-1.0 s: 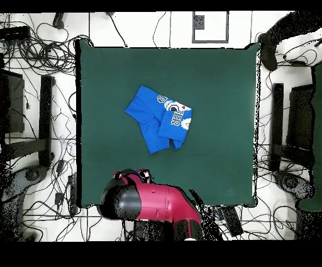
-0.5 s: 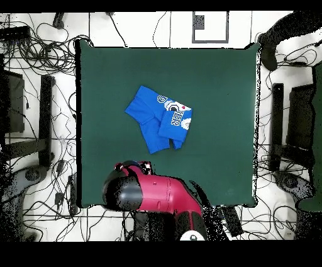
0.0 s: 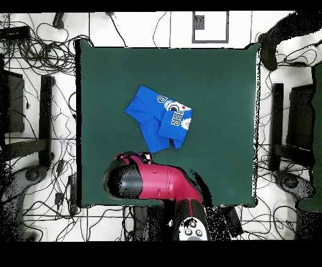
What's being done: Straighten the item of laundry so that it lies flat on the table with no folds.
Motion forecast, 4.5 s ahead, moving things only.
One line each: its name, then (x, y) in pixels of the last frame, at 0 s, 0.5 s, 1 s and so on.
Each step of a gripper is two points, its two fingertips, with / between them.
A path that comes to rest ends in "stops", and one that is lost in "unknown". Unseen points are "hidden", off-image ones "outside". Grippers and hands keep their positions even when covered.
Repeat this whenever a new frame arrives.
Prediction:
gripper: (134, 153)/(145, 153) (136, 152)/(147, 151) (145, 151)/(156, 151) (155, 149)/(166, 151) (158, 149)/(169, 151) (157, 148)/(167, 150) (156, 152)/(166, 154) (157, 150)/(167, 152) (158, 149)/(168, 151) (158, 147)/(169, 149)

